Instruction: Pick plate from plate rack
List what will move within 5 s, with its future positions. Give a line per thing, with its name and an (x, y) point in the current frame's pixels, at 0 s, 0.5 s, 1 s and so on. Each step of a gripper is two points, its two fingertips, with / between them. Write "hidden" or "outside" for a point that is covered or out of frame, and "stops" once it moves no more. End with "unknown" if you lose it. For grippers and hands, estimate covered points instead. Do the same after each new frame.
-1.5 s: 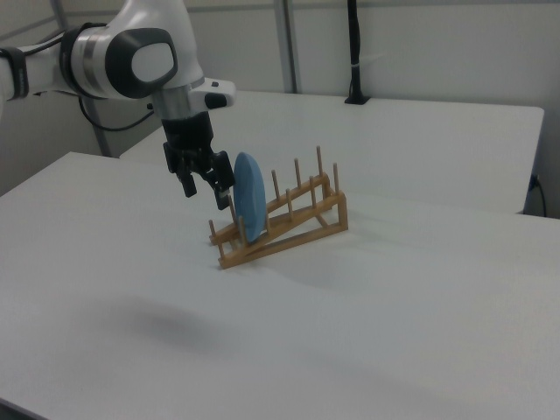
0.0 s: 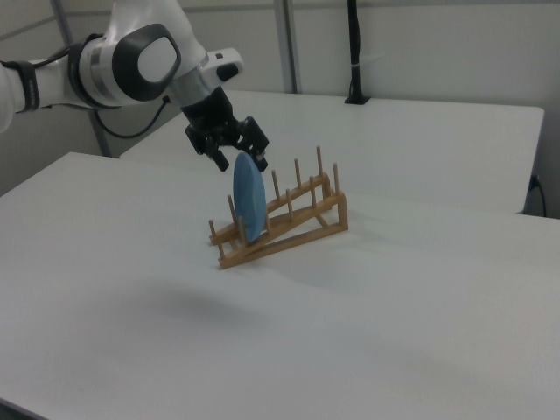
blue plate: (249, 198) (249, 198) (249, 198) (250, 186) (251, 166) (253, 146) (220, 132) (175, 202) (131, 282) (140, 293) (146, 300)
black robot gripper: (225, 169)/(263, 170) (234, 173)/(264, 170) (243, 177)/(265, 170) (250, 167)/(266, 160) (255, 147)/(266, 142) (261, 127)/(266, 125) (233, 133)/(237, 132) (200, 202)/(204, 201) (168, 277)/(173, 277) (178, 280)/(201, 286) (184, 282)/(220, 291)

